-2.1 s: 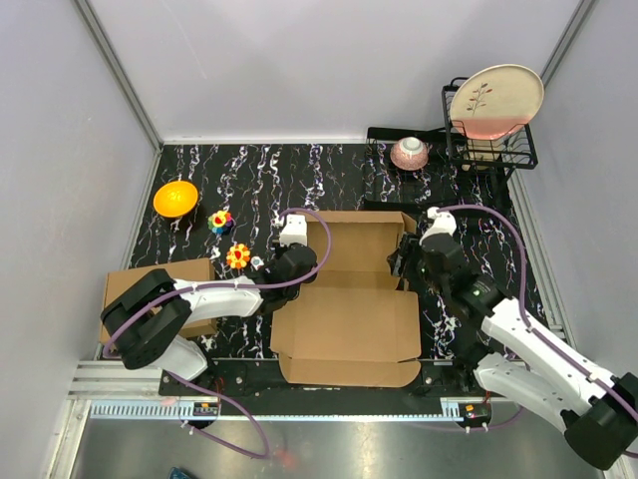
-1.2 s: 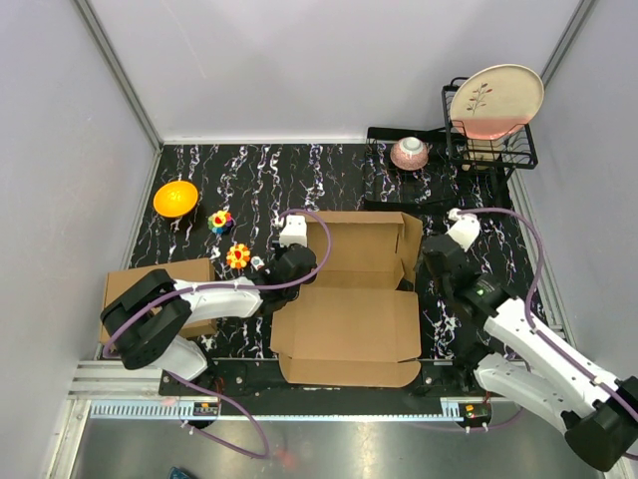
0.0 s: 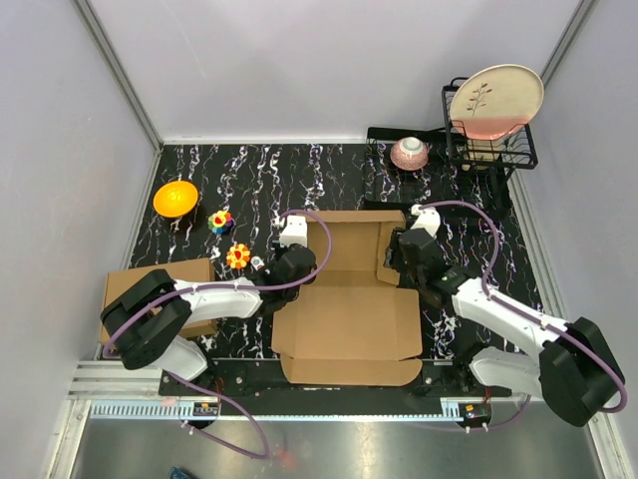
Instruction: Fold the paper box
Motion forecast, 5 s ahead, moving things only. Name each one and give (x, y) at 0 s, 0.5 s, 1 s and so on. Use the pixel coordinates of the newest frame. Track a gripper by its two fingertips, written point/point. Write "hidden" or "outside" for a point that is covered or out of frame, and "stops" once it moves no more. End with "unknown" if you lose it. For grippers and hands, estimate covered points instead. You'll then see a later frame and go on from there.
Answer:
brown cardboard box with lid: (347, 300) (347, 300) (346, 301) (346, 302) (347, 303) (339, 328) (330, 355) (327, 360) (326, 359) (320, 351) (295, 290)
left gripper: (303, 261)/(309, 262) (303, 261)/(309, 262) (302, 262)/(308, 263) (305, 261)/(311, 262) (308, 260)/(315, 261) (311, 270)/(318, 273) (315, 281)/(321, 284) (316, 283)/(322, 287) (317, 283)/(323, 286) (317, 271)/(323, 274) (296, 224)/(303, 227)
right gripper: (389, 252)/(387, 265) (392, 255)/(392, 267) (391, 255)/(395, 266) (392, 254)/(397, 263) (393, 253)/(400, 259) (391, 243)/(400, 252) (390, 234)/(401, 245) (370, 260)/(386, 259) (374, 276)/(380, 272) (380, 276)/(386, 272) (380, 259)/(387, 257)

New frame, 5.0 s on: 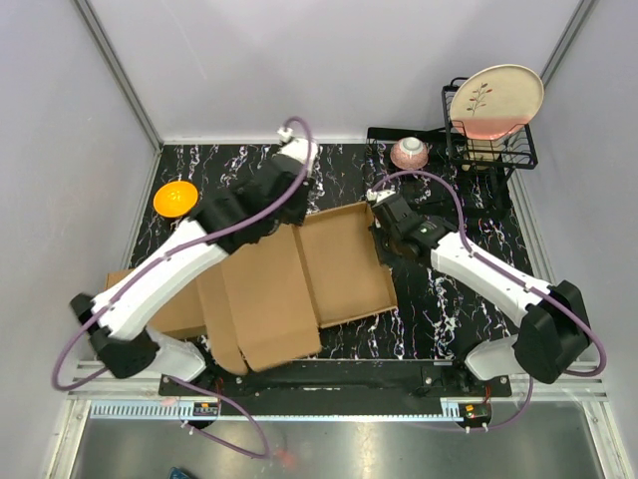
brown cardboard box with lid: (293, 284) (303, 242) (305, 231) (303, 237) (302, 231) (304, 226) (318, 225) (326, 222) stops
left gripper: (294, 220)/(301, 223) (256, 209)/(260, 227) (258, 212)/(258, 242) (264, 228)/(266, 250) (269, 250)/(274, 259) (275, 272)/(282, 270) (283, 286)/(292, 286) (274, 272)/(284, 275) (241, 228)/(246, 247) (244, 239)/(233, 259) (242, 241)/(231, 258)
right gripper: (380, 257)/(387, 255) (381, 259)/(388, 261) (378, 252)/(387, 249) (377, 248)/(386, 242) (377, 255)/(385, 251) (377, 264)/(384, 262) (380, 280)/(387, 279) (382, 281)/(390, 282) (393, 263)/(401, 275) (395, 267)/(403, 278) (394, 268)/(402, 279)

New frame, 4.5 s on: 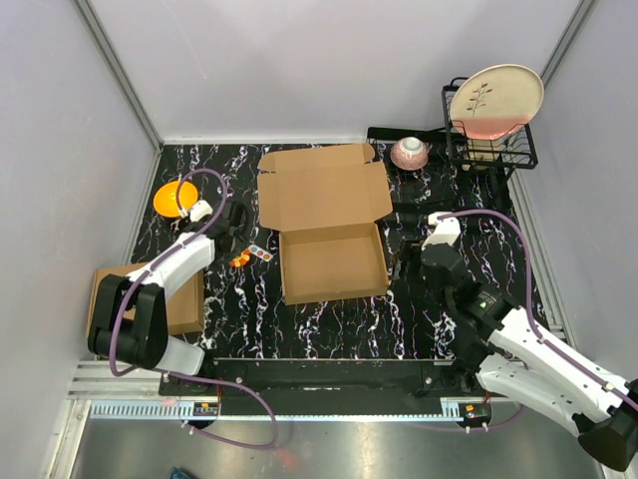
orange and yellow flower toy: (237, 254) (236, 252) (236, 250) (236, 224) (280, 213) (321, 236) (334, 265) stops
left gripper: (243, 239)/(231, 258) (242, 241)/(230, 258) (241, 243)/(230, 257) (240, 221)/(231, 236) (284, 210)/(277, 228) (324, 224)/(314, 239) (335, 242)/(319, 249) (292, 254)/(286, 271) (259, 246)/(251, 261) (279, 255)/(276, 268) (278, 274)/(285, 273)
right gripper: (395, 267)/(403, 278) (394, 268)/(402, 279) (394, 269)/(402, 280) (394, 269)/(402, 280) (397, 266)/(405, 278) (398, 264)/(406, 276) (398, 266)/(406, 278) (377, 271)/(385, 274) (373, 274)/(382, 275) stops

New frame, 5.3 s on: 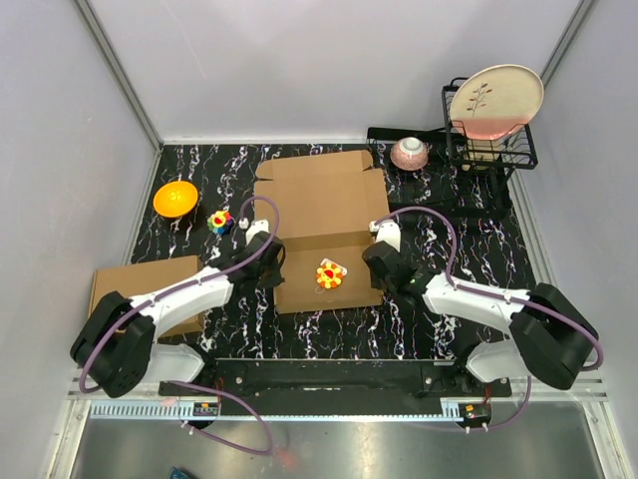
orange and yellow flower toy: (330, 274) (326, 287) stops
left gripper: (274, 282)/(282, 281) (268, 282)/(276, 281) (236, 215)/(251, 237) (226, 196)/(247, 225) (226, 196)/(247, 226) (226, 198)/(247, 227) (225, 199)/(246, 228) (228, 181)/(252, 206) (244, 173)/(262, 195) (255, 184)/(267, 197) (261, 186)/(269, 194)
right gripper: (373, 283)/(382, 284) (370, 294)/(379, 294) (396, 217)/(399, 233) (396, 183)/(403, 200) (391, 181)/(399, 196) (386, 185)/(395, 198) (381, 189)/(389, 199) stops

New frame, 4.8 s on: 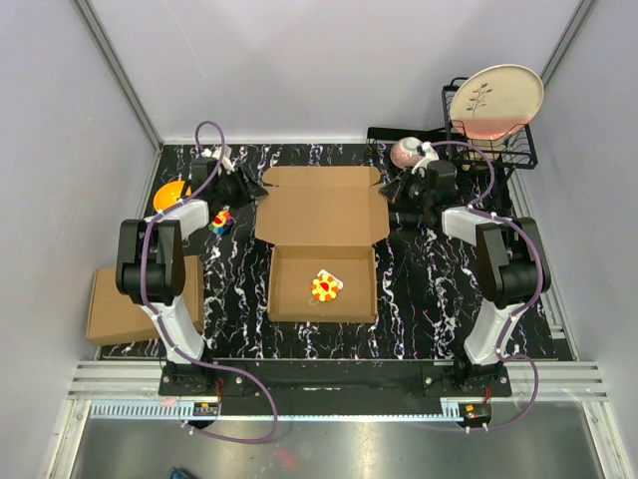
brown cardboard box with lid: (323, 242) (323, 242) (323, 244) (324, 247) (324, 248) (325, 250) (326, 253) (326, 256) (324, 256) (322, 247) (328, 225)
orange and yellow flower toy: (326, 287) (326, 288) (327, 291) (329, 293) (329, 294) (329, 296) (329, 303) (329, 308) (328, 311) (330, 308) (345, 299)
left gripper: (260, 186)/(269, 195) (263, 186)/(268, 192) (267, 187)/(272, 192) (269, 192)/(273, 198) (269, 194)/(272, 199) (267, 198)/(269, 205) (271, 201)/(270, 213) (274, 204)/(273, 220) (274, 209)/(276, 227) (274, 204)/(277, 223) (272, 187)/(277, 205)
right gripper: (380, 190)/(387, 197) (379, 190)/(386, 197) (377, 190)/(384, 197) (376, 191)/(383, 197) (376, 192)/(383, 198) (376, 194)/(383, 201) (379, 201)/(382, 213) (381, 209)/(381, 225) (380, 219)/(378, 235) (375, 217)/(374, 233) (371, 195)/(374, 210)

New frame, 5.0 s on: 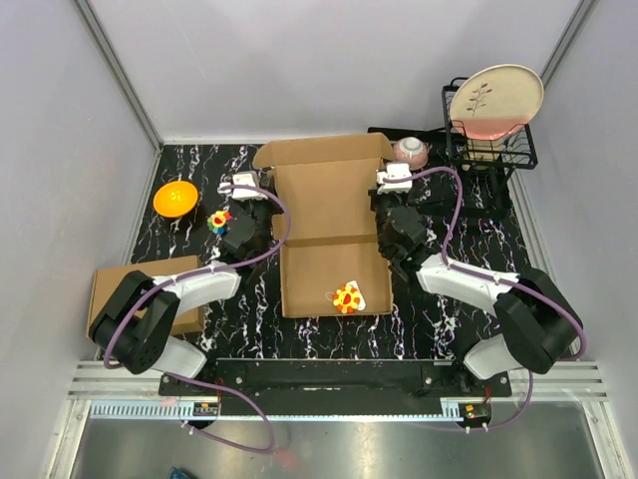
brown cardboard box with lid: (330, 225) (333, 253) (336, 268) (332, 237) (337, 217) (332, 211) (332, 215) (331, 219) stops
orange and yellow flower toy: (348, 299) (351, 325) (352, 340) (347, 311) (349, 287) (342, 279) (342, 282) (341, 286) stops
left gripper: (272, 187)/(277, 206) (275, 215)/(280, 234) (278, 227)/(282, 247) (276, 206)/(282, 224) (275, 186)/(280, 197) (275, 179)/(279, 191) (277, 178)/(276, 190) (280, 177)/(273, 190) (282, 176)/(269, 190) stops
right gripper: (373, 194)/(375, 209) (379, 217)/(378, 232) (389, 232)/(385, 248) (387, 207)/(381, 222) (391, 187)/(386, 201) (386, 179)/(381, 193) (386, 181)/(381, 196) (386, 184)/(381, 200) stops

